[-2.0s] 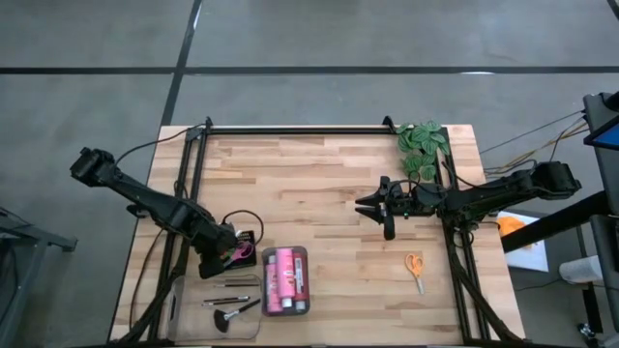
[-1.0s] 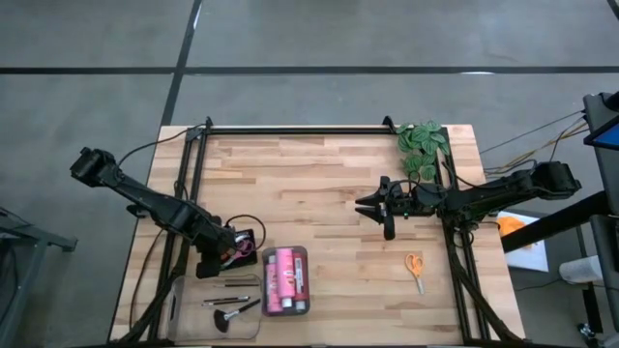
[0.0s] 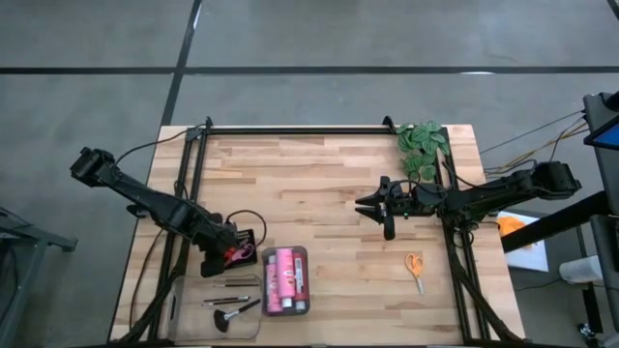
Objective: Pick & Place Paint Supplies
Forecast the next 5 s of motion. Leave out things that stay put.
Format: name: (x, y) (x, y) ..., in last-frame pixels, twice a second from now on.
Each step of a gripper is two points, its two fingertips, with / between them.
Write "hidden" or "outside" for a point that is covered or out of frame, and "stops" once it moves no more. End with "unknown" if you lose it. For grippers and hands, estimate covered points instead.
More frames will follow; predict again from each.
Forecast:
robot's left gripper: (224, 254)/(224, 258) (253, 226)/(254, 230) (283, 203)/(284, 207) (282, 163)/(284, 166) (284, 169)/(285, 173) stops
robot's right gripper: (355, 208)/(355, 202) (355, 208)/(355, 202) (355, 208)/(355, 202) (355, 208)/(355, 202) (355, 208)/(355, 202) (355, 208)/(355, 202) (355, 208)/(355, 205) (369, 233)/(373, 232) (398, 255)/(405, 255) (404, 264)/(411, 263) (400, 266)/(406, 265)

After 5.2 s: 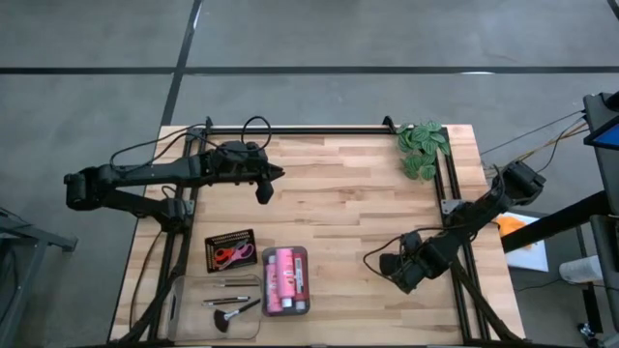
orange-handled scissors: hidden hidden hidden (413, 270) (414, 270) hidden (360, 212) (324, 191) (295, 192) (278, 200) (274, 203)
robot's right gripper: (399, 267)/(406, 267) (409, 263)/(416, 263) (406, 266)/(413, 265) (407, 265)/(413, 265) (410, 264)/(410, 264) (389, 239)/(389, 239) (358, 201)/(358, 201) (322, 187)/(322, 187) (287, 188)/(287, 188) (269, 194)/(269, 194) (271, 196)/(271, 196)

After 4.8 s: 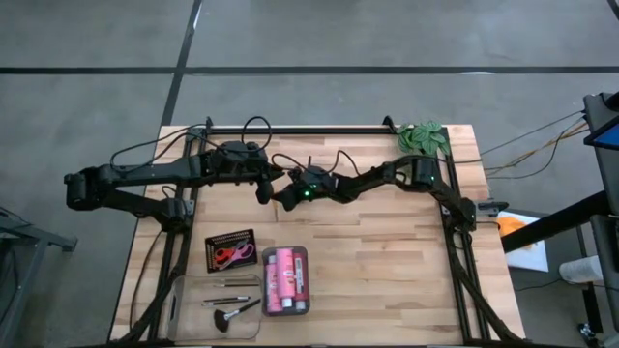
robot's left gripper: (283, 170)/(284, 174) (283, 170)/(284, 174) (283, 170)/(284, 174) (283, 170)/(284, 174) (282, 171)/(283, 175) (282, 171)/(283, 175) (282, 171)/(283, 175) (282, 171)/(283, 175) (282, 171)/(283, 175) (282, 171)/(283, 175) (265, 193)/(267, 194)
robot's right gripper: (271, 196)/(271, 196) (270, 195)/(272, 194) (270, 192)/(272, 191) (298, 188)/(299, 185) (347, 195)/(349, 192) (378, 201)/(378, 196) (386, 206)/(386, 201) (393, 207)/(393, 202) stops

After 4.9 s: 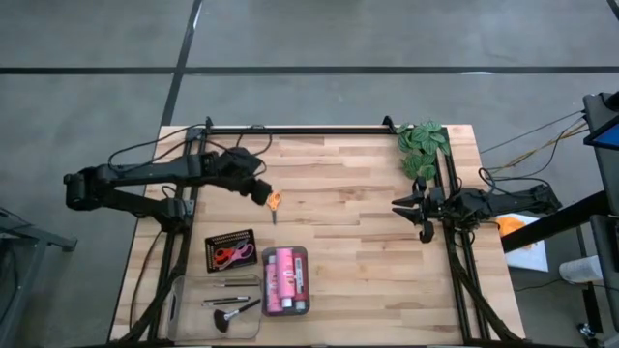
orange-handled scissors: (274, 204) (274, 204) (274, 204) (274, 204) (273, 204) (272, 202) (260, 206) (242, 221) (235, 236) (235, 248) (236, 253)
robot's left gripper: (271, 188)/(274, 190) (259, 187)/(263, 187) (262, 195)/(267, 196) (264, 196)/(268, 197) (265, 197)/(266, 197) (266, 197)/(266, 197) (258, 190)/(258, 190) (235, 214)/(235, 214) (237, 227)/(237, 227) (242, 233)/(242, 233) (241, 232)/(241, 237)

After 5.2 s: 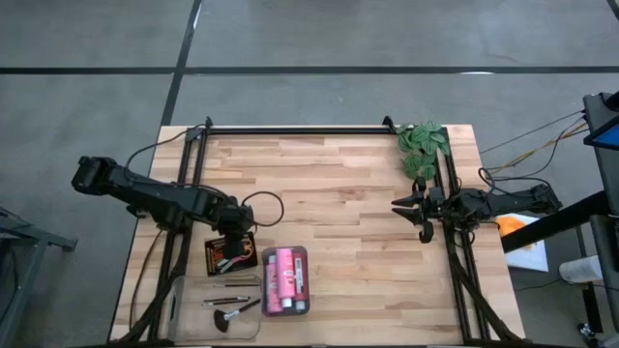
robot's left gripper: (242, 233)/(243, 238) (257, 227)/(257, 230) (251, 214)/(251, 214) (229, 209)/(229, 209) (229, 213)/(229, 213) (237, 223)/(237, 223) (241, 226)/(241, 226) stops

